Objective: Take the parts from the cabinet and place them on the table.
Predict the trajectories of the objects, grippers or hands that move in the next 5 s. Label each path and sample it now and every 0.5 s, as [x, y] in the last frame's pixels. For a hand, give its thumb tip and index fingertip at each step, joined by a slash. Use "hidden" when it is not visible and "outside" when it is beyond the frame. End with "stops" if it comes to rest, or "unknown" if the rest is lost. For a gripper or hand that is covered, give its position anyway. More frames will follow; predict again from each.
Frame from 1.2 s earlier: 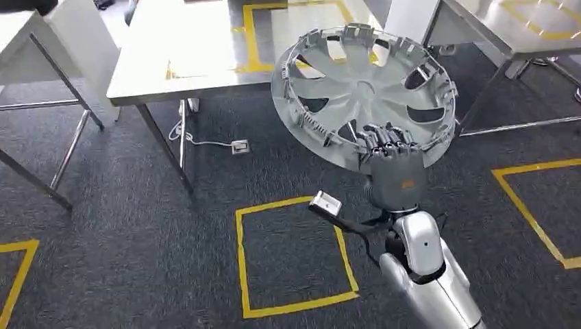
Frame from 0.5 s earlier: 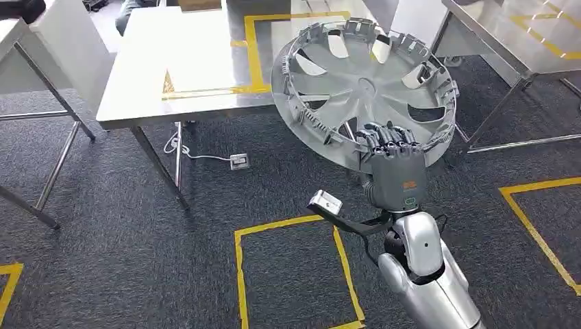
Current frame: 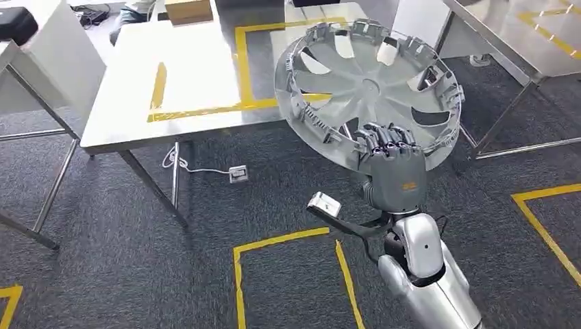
silver plastic hubcap: [369, 95] [357, 95] [352, 90] [343, 78] [319, 66] [292, 60] [294, 60] [294, 60] [302, 86] [310, 111] [310, 127]
right robot hand: [365, 152]/[356, 133] [360, 149]/[351, 131] [356, 145]/[347, 127] [349, 136]/[339, 117] [326, 122]/[316, 105] [300, 109]/[290, 94] [299, 109]/[290, 94] [299, 109]/[290, 94] [304, 125]/[299, 110] [309, 142]/[308, 126] [302, 154]/[312, 116]

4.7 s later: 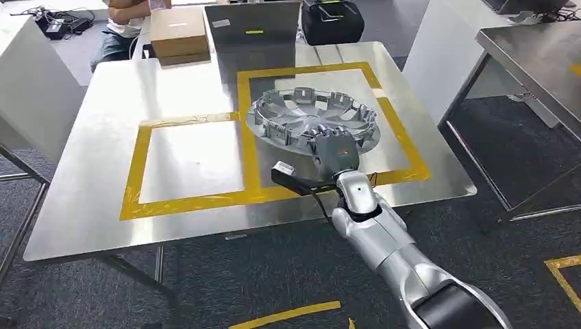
silver plastic hubcap: [313, 122] [307, 132] [303, 143] [302, 143] [288, 133] [295, 115] [302, 99] [345, 90] [341, 76] [357, 68] [351, 64]
right robot hand: [311, 148]/[311, 133] [297, 156]/[312, 110] [289, 158]/[311, 107] [284, 155]/[307, 103] [283, 155]/[303, 103] [284, 156]/[305, 106] [283, 172]/[303, 128] [285, 185]/[304, 144] [286, 182]/[306, 141] [294, 189]/[316, 148] [320, 244]/[341, 206]

